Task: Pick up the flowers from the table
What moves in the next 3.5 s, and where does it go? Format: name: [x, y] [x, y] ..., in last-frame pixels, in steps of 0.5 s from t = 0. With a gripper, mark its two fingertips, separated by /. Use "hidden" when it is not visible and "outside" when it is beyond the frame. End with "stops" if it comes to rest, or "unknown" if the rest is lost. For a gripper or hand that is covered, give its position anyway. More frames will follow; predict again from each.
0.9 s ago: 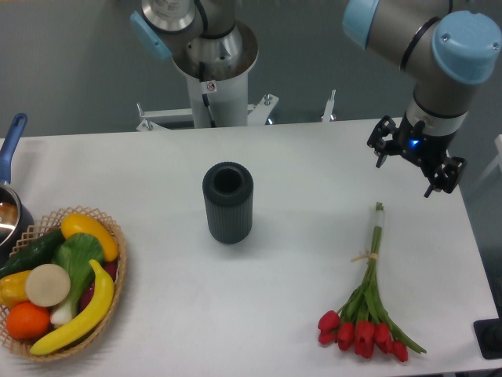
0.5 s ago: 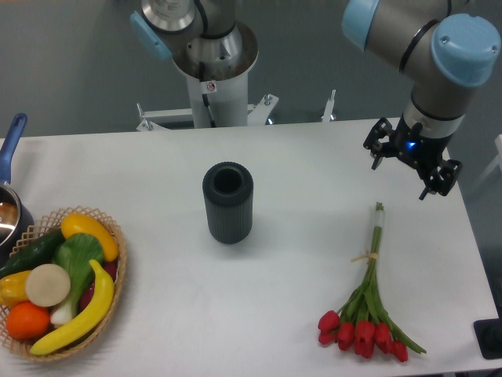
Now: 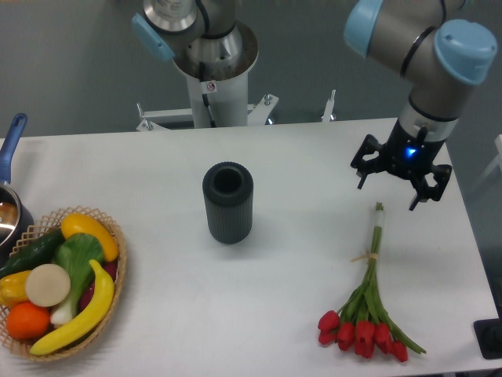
bunch of red tulips: [369, 303] [369, 303] [369, 303] [369, 303] [369, 303] [371, 304] [384, 299] [398, 277]
gripper: [409, 205]/[362, 184] [387, 212]/[341, 199] [392, 244]/[345, 237] [405, 286]/[360, 277] [396, 298]/[352, 288] [374, 299]/[362, 297] [375, 297]/[375, 297] [402, 276]/[402, 276]

